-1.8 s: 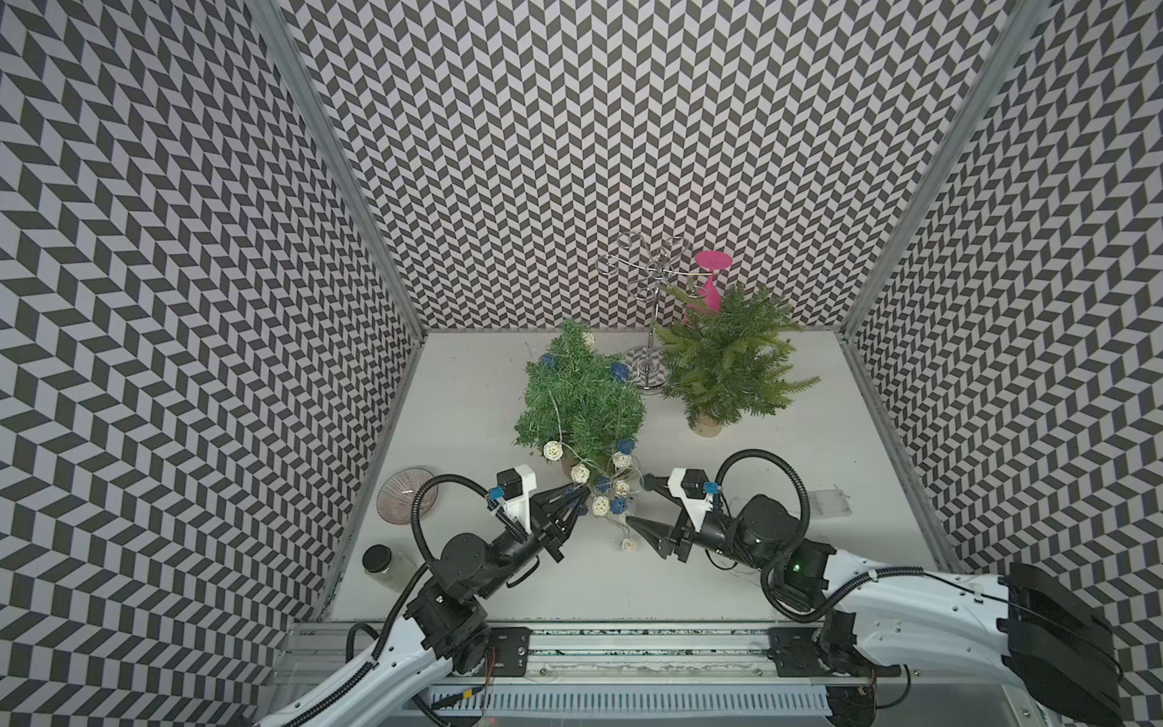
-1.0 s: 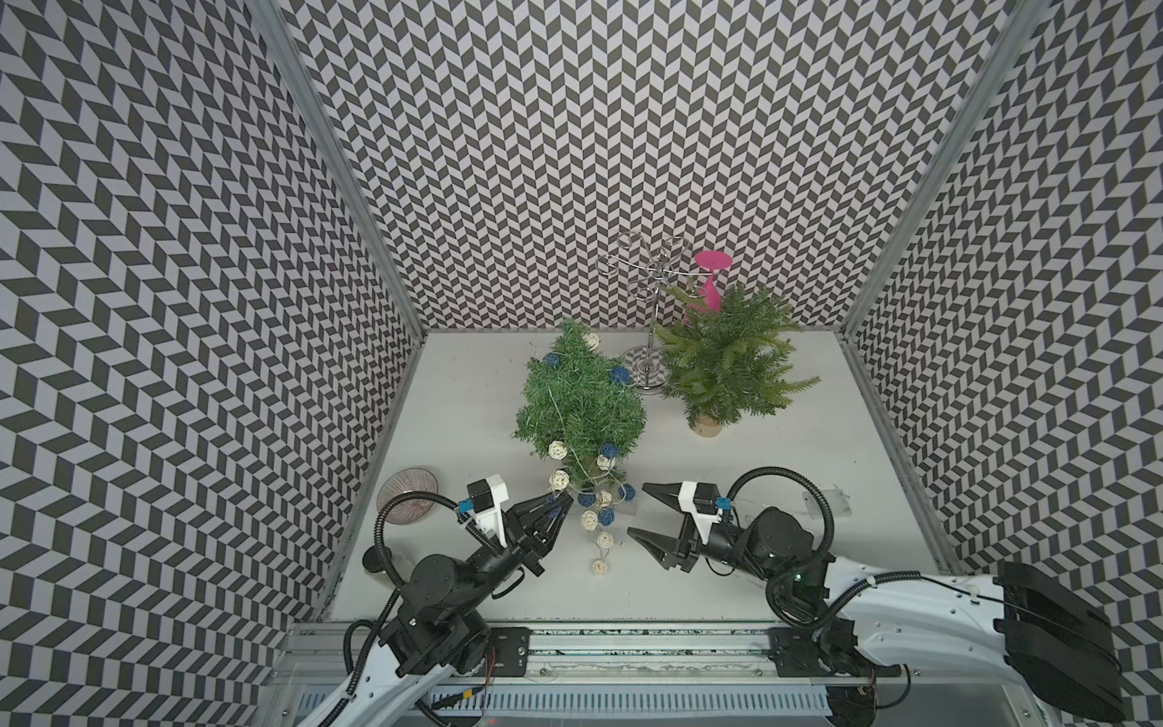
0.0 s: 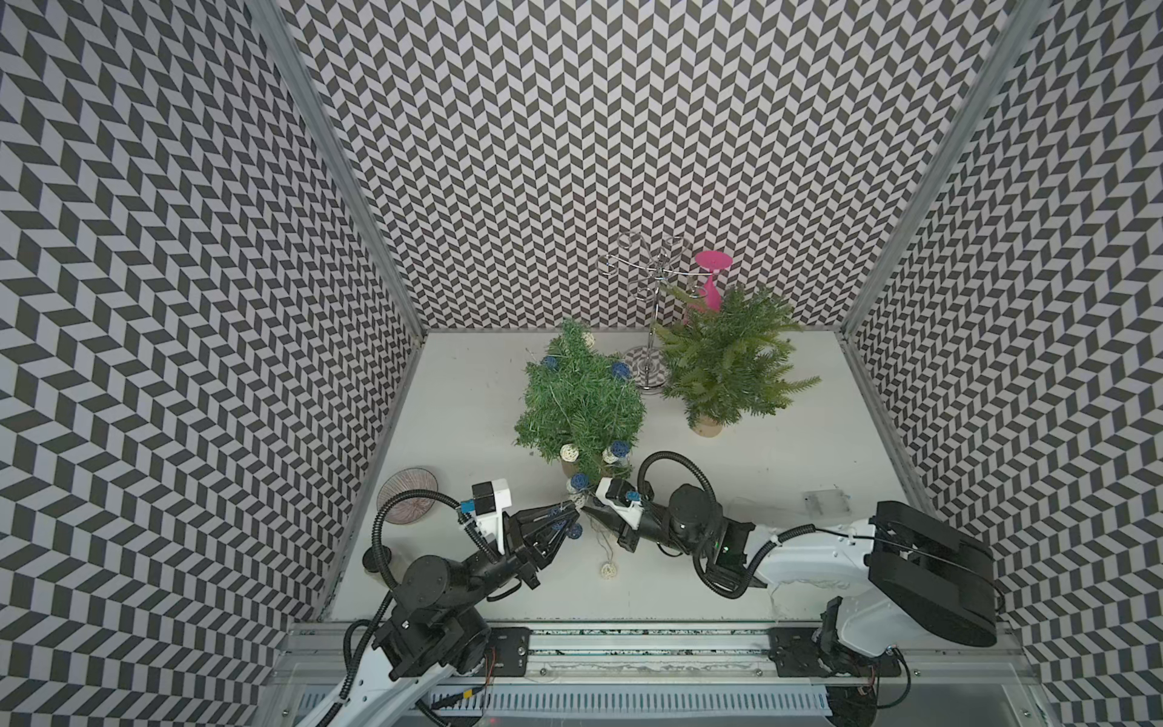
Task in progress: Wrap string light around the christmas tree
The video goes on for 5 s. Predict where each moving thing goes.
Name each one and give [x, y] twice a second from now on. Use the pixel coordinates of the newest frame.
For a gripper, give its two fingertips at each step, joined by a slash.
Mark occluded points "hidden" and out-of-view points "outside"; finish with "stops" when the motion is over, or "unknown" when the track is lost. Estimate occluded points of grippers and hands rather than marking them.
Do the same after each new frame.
string light with blue and white balls: [592, 473] [596, 467] [587, 458] [592, 453] [589, 447] [586, 442] [583, 436] [580, 433] [583, 442] [580, 433] [580, 426]
left gripper: [574, 503]/[578, 511] [567, 496]/[572, 503] [529, 460]/[536, 467] [547, 447]/[567, 469] [556, 432]/[571, 448] [565, 417]/[575, 428] [574, 402]/[580, 407] [578, 387]/[581, 393] [572, 398]/[576, 403] [557, 409]/[562, 415] [556, 401]/[560, 408]
right gripper: [581, 507]/[589, 494] [598, 493]/[603, 482] [598, 462]/[602, 456] [591, 440]/[594, 434] [595, 429]/[599, 419] [599, 418]/[604, 404] [603, 407]/[609, 389] [605, 422]/[620, 376] [572, 409]/[576, 398] [594, 397]/[598, 388] [594, 370]/[598, 361]

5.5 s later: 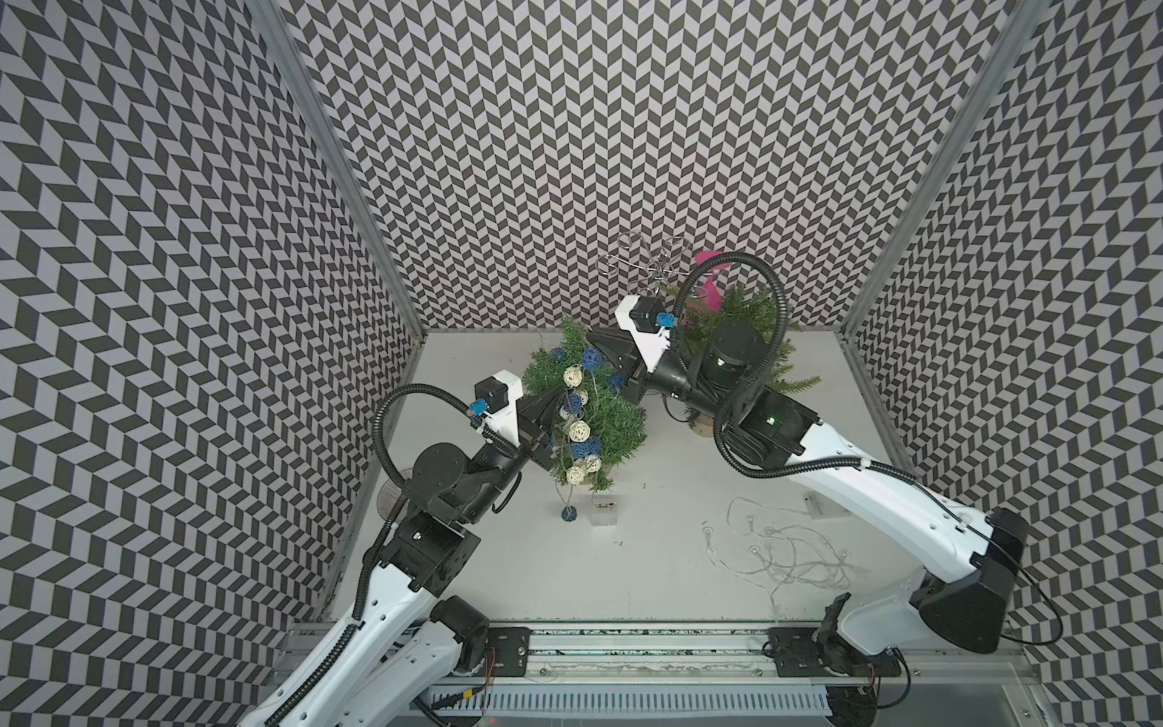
left gripper: [560, 387]/[563, 394] [569, 378]/[572, 385] [565, 369]/[569, 376] [568, 383]/[571, 389] [574, 388]/[578, 394] [564, 393]/[577, 405] [533, 394]/[573, 424] [549, 444]/[574, 456] [559, 439]/[569, 446] [541, 428]/[546, 433] [547, 377]/[552, 383]
right gripper: [587, 338]/[591, 331] [560, 329]/[565, 322] [609, 400]/[620, 349] [612, 431]/[617, 382] [571, 442]/[581, 412] [575, 405]/[580, 394] [576, 397]/[580, 388] [581, 391]/[585, 384] [581, 391]/[585, 383] [584, 381]/[587, 374] [608, 339]/[612, 332]

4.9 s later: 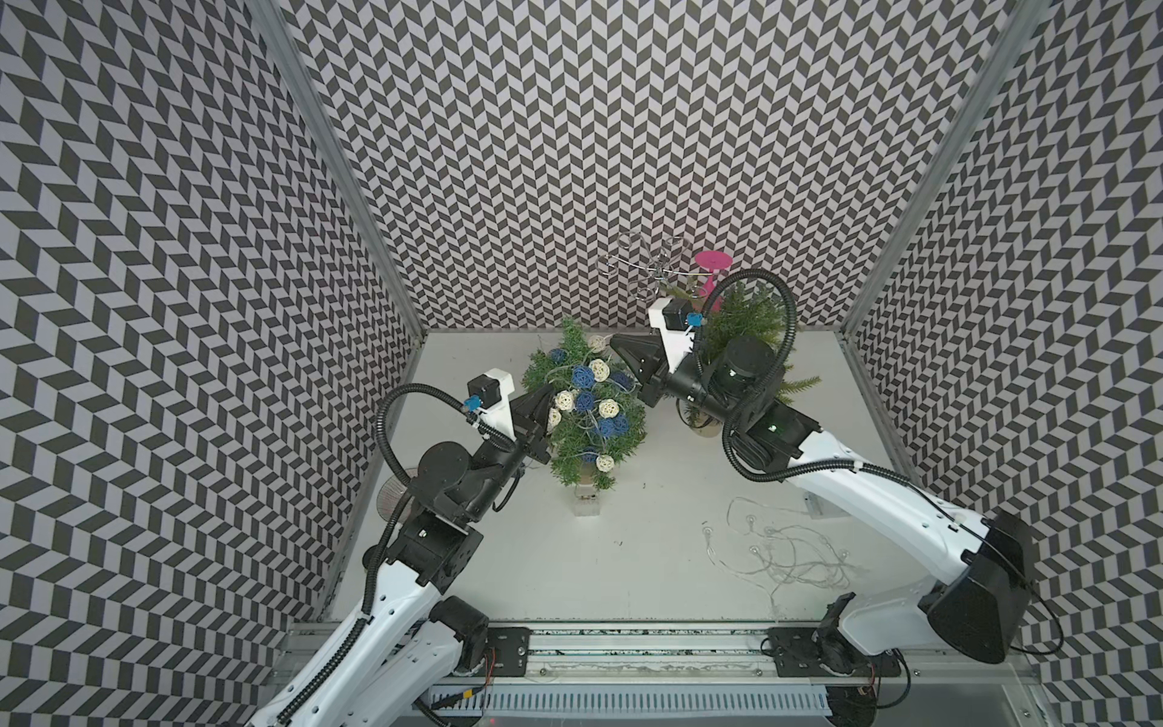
left gripper: [549, 383]/[554, 389] [534, 334]/[538, 342] [541, 333]/[544, 339] [545, 334]/[547, 341] [542, 349]/[547, 355] [524, 363]/[543, 370] [543, 382]/[561, 394] [571, 403]/[587, 420] [585, 415]/[595, 430] [574, 414]/[581, 422] [567, 417]/[574, 425]
right gripper: [609, 344]/[612, 336] [607, 313]/[611, 305] [593, 312]/[597, 300] [585, 314]/[592, 295] [586, 322]/[593, 309] [594, 324]/[615, 305] [600, 360]/[619, 341] [606, 407]/[618, 388] [610, 434]/[619, 417] [619, 430]/[631, 413] [621, 420]/[633, 399]

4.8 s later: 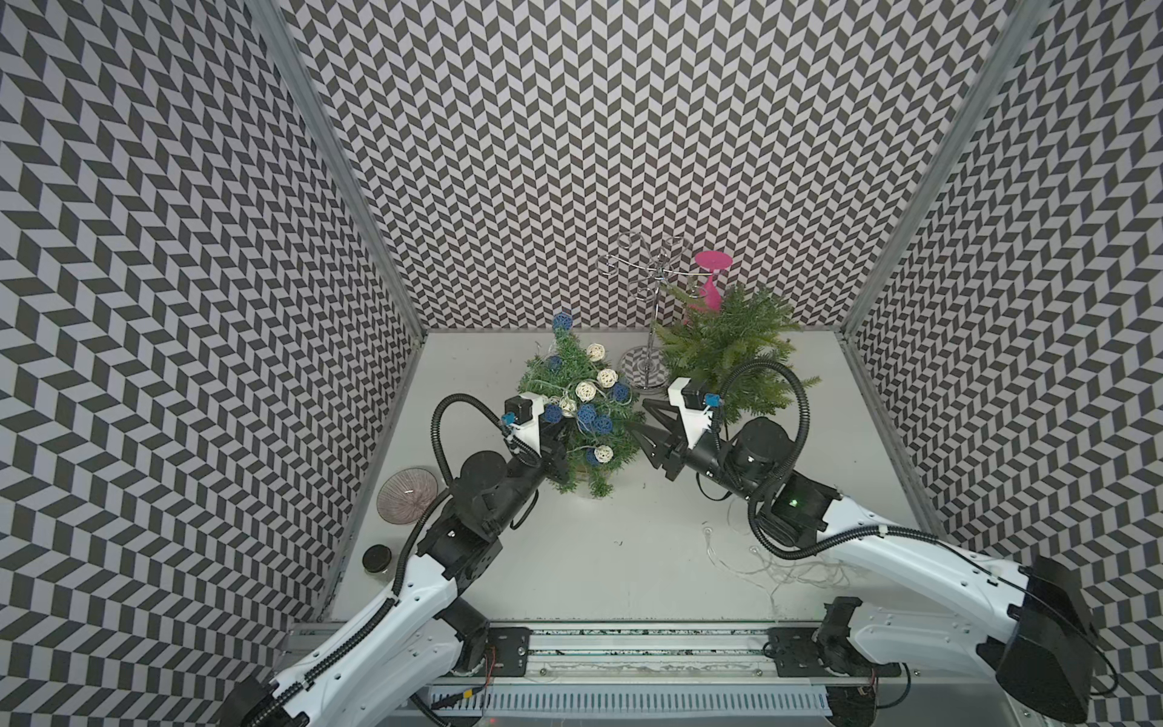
left gripper: [565, 416]/[572, 423] [569, 418]/[576, 427] [573, 420]/[580, 429] [569, 421]/[576, 430] [560, 424]/[567, 431] [548, 416]/[560, 423] [525, 392]/[546, 399] [501, 368]/[532, 376] [511, 349]/[543, 359] [531, 331]/[560, 344] [538, 344]/[554, 348]
right gripper: [627, 425]/[642, 402] [611, 412]/[620, 395] [597, 399]/[603, 388] [602, 405]/[607, 398] [618, 422]/[623, 415] [630, 413]/[634, 407] [634, 410]/[639, 401] [637, 408]/[644, 396] [640, 410]/[649, 396] [643, 413]/[654, 398] [629, 427]/[637, 410]

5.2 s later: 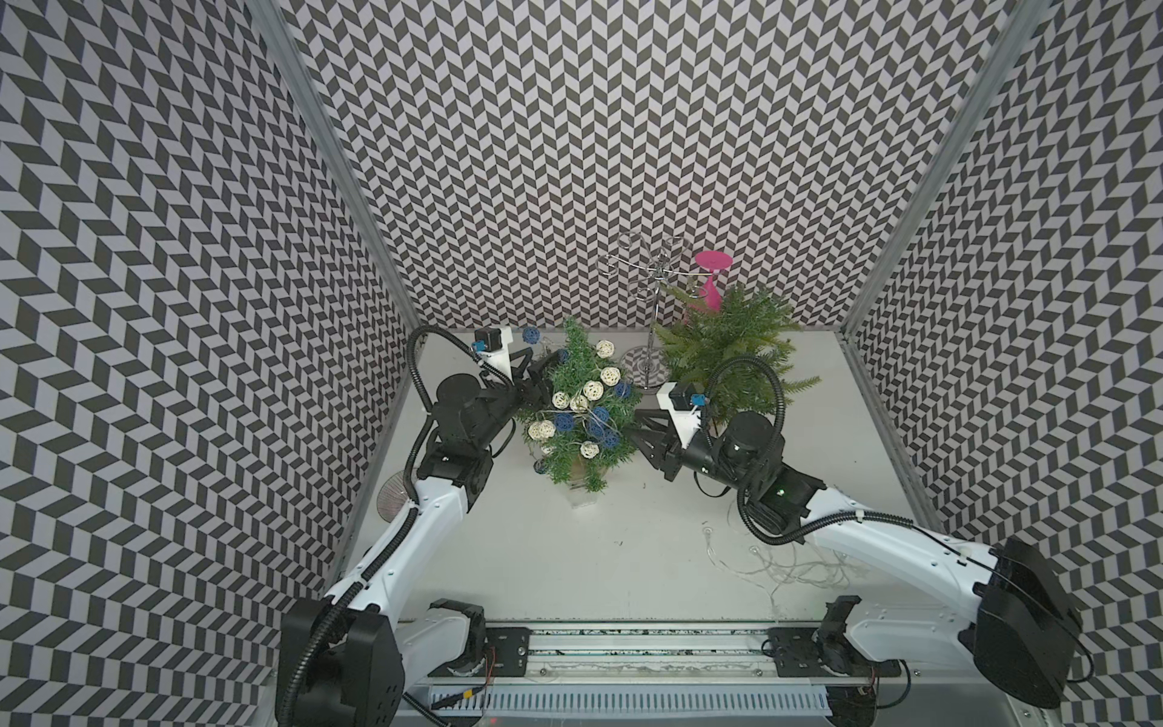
string light with blue and white balls: [580, 405] [585, 420] [587, 420] [587, 420] [587, 420] [592, 420] [592, 420] [592, 420] [592, 420] [589, 426] [581, 439]
small bright green christmas tree: [580, 409] [576, 416] [575, 418] [576, 418] [578, 416] [580, 416] [580, 416] [580, 416] [579, 416] [575, 423] [568, 437]
left gripper: [540, 347]/[556, 353] [527, 354]/[554, 353] [494, 344]/[539, 345] [474, 384]/[513, 390] [529, 442]/[552, 454] [534, 447]/[558, 462] [543, 460]/[563, 469] [566, 476]/[589, 489] [562, 470]/[581, 479] [559, 470]/[572, 475] [550, 470]/[561, 475]
right gripper: [625, 431]/[634, 413] [632, 425]/[654, 398] [635, 419]/[668, 390] [642, 424]/[675, 392] [640, 447]/[663, 416] [632, 458]/[652, 425] [625, 460]/[649, 434] [620, 464]/[641, 438] [618, 468]/[633, 440] [607, 473]/[623, 445] [591, 473]/[613, 447]

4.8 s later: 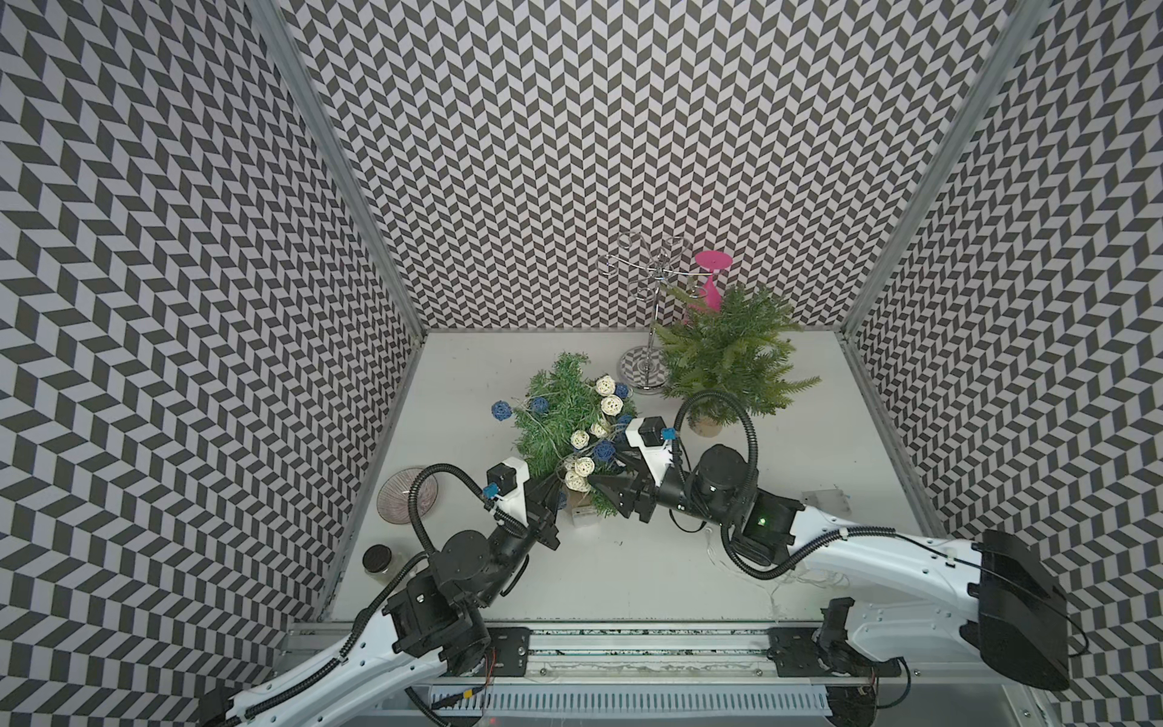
string light with blue and white balls: [583, 436] [578, 443] [570, 443] [563, 443] [556, 435] stops
small bright green christmas tree: [571, 433] [563, 443] [557, 442] [552, 445] [548, 437] stops
left gripper: [551, 471]/[561, 476] [549, 469]/[560, 473] [535, 463]/[548, 463] [522, 463]/[536, 466] [514, 455]/[530, 460] [514, 453]/[532, 458] [509, 454]/[533, 461] [501, 456]/[534, 464] [494, 458]/[534, 467] [495, 445]/[536, 458] [547, 425]/[596, 452]
right gripper: [591, 478]/[612, 453] [592, 465]/[614, 438] [592, 467]/[613, 441] [585, 466]/[605, 445] [576, 459]/[595, 438] [576, 455]/[595, 433] [588, 457]/[612, 432] [603, 461]/[631, 431] [618, 465]/[651, 431] [631, 454]/[667, 425] [665, 440]/[702, 429]

